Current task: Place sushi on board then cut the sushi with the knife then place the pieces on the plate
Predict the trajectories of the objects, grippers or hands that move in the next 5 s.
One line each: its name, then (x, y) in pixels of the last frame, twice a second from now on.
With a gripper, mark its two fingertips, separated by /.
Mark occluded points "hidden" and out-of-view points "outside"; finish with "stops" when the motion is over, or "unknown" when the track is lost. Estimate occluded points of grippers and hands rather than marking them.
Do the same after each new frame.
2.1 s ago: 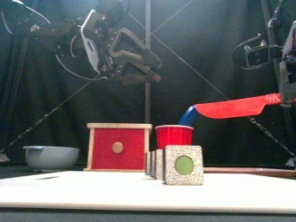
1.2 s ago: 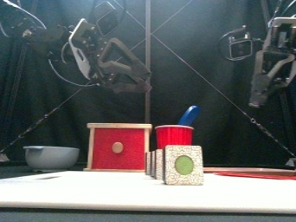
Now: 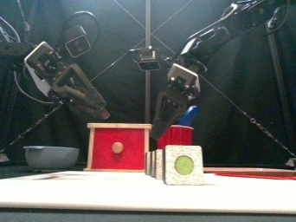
sushi piece with red centre: (157, 163) (158, 163) (159, 163) (170, 150) (194, 121) (218, 124) (225, 145) (228, 163) stops
robot's right gripper: (154, 131)/(156, 134) (157, 140)/(157, 143) (157, 152)/(158, 153) (158, 149)/(159, 151) (187, 110)/(188, 116) (216, 116)/(216, 121) (214, 139)/(219, 142) (215, 147)/(221, 150) (215, 113)/(215, 123) (182, 111)/(180, 122) (166, 132)/(165, 138)

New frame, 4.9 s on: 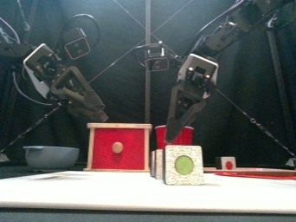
sushi piece with green centre: (164, 164) (164, 164) (163, 164) (182, 156) (213, 143) (236, 141) (241, 155) (239, 163) stops
robot's right gripper: (168, 130)/(167, 137) (168, 140)/(166, 145) (165, 149)/(163, 153) (169, 139)/(168, 142) (217, 126)/(216, 131) (231, 134)/(234, 137) (233, 150)/(237, 151) (228, 145)/(233, 148) (211, 102)/(210, 113) (182, 114)/(179, 127) (170, 133)/(167, 142)

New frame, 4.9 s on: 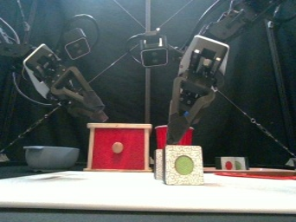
sushi piece with red centre: (170, 164) (170, 164) (170, 162) (195, 121) (240, 126) (263, 146) (261, 161) (260, 167) stops
robot's right gripper: (171, 128)/(169, 139) (170, 141)/(167, 148) (166, 151)/(164, 154) (191, 113)/(191, 119) (236, 120)/(237, 125) (258, 142)/(261, 145) (253, 142)/(260, 147) (234, 117)/(238, 128) (215, 107)/(210, 124) (185, 113)/(179, 133) (181, 135)/(172, 150)

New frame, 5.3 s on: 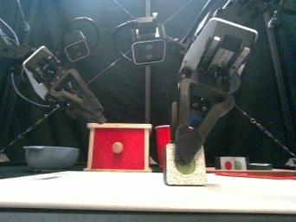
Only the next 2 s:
sushi piece with green centre: (185, 165) (202, 131) (217, 116) (228, 142) hidden
robot's right gripper: (179, 145)/(173, 153) (195, 120)/(192, 128) (212, 112)/(213, 117) (223, 137)/(227, 139) (219, 156)/(226, 156)

